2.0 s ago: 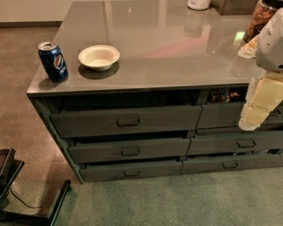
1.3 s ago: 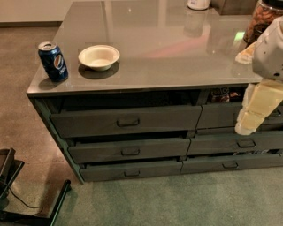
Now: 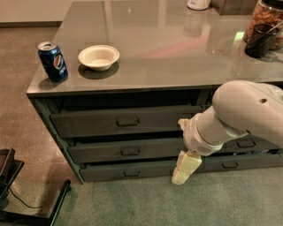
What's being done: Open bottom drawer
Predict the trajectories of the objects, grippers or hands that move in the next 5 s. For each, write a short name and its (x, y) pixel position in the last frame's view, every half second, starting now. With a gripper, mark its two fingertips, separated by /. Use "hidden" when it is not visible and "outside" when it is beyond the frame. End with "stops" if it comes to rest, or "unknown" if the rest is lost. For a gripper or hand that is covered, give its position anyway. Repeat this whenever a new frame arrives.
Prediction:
robot gripper: (180, 122)/(177, 182) (177, 123)/(177, 183) (171, 129)/(173, 185) (165, 138)/(167, 188) (158, 147)/(162, 190) (160, 151)/(164, 195) (161, 159)/(165, 202) (157, 166)/(160, 207) (156, 168)/(158, 208) (155, 167)/(156, 206) (153, 165)/(154, 203)

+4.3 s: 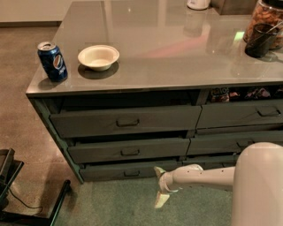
robot gripper: (155, 167)/(157, 207) (154, 165)/(155, 204) (152, 163)/(153, 201) (150, 162)/(151, 198) (149, 160)/(150, 195) (148, 159)/(148, 193) (146, 159)/(147, 191) (145, 160)/(146, 191) (145, 160)/(146, 191) stops

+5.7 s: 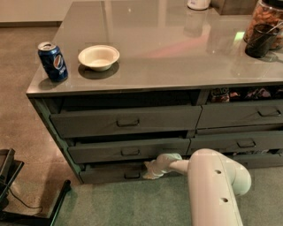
dark gray drawer: (131, 172) (131, 173) (131, 175) (131, 176) (131, 175) (131, 175) (131, 174) (131, 177) (132, 179) (132, 182) (132, 184)
robot gripper: (145, 163)/(144, 177) (144, 166)/(144, 179) (144, 169)/(144, 181) (145, 170)/(145, 184) (146, 169)/(147, 190) (147, 167)/(149, 197) (148, 168)/(151, 201) (151, 171)/(152, 205) (154, 176)/(154, 210) (155, 180)/(154, 213) (155, 182)/(154, 217)

